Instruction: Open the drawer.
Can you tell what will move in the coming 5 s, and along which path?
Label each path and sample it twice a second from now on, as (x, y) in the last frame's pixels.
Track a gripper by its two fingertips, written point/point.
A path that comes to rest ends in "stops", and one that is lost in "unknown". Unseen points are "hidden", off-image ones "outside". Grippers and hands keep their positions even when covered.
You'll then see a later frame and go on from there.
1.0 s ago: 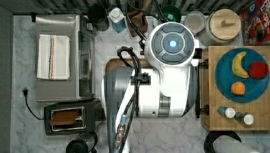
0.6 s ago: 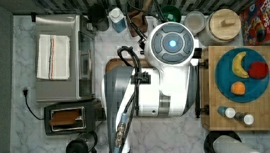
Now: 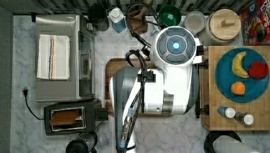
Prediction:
wooden drawer with black handle: (233, 88) (233, 88) (233, 88) (233, 88) (233, 88) (233, 88) (233, 88) (233, 88) (233, 88) (233, 88) (227, 88)
gripper: (172, 67)/(153, 53) (182, 70)/(160, 65) (203, 77)/(181, 72) (217, 75)/(194, 70) (219, 68)/(197, 65) (215, 67)/(194, 65) (208, 79)/(189, 76) (205, 84)/(187, 81) (201, 89)/(184, 86) (202, 91)/(185, 87) (197, 86)/(180, 82)

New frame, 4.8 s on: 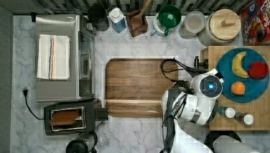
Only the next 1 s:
wooden drawer with black handle: (233, 88) (218, 88) (199, 88)
gripper: (201, 88)/(184, 84) (187, 83)/(170, 79) (165, 83)/(149, 79)

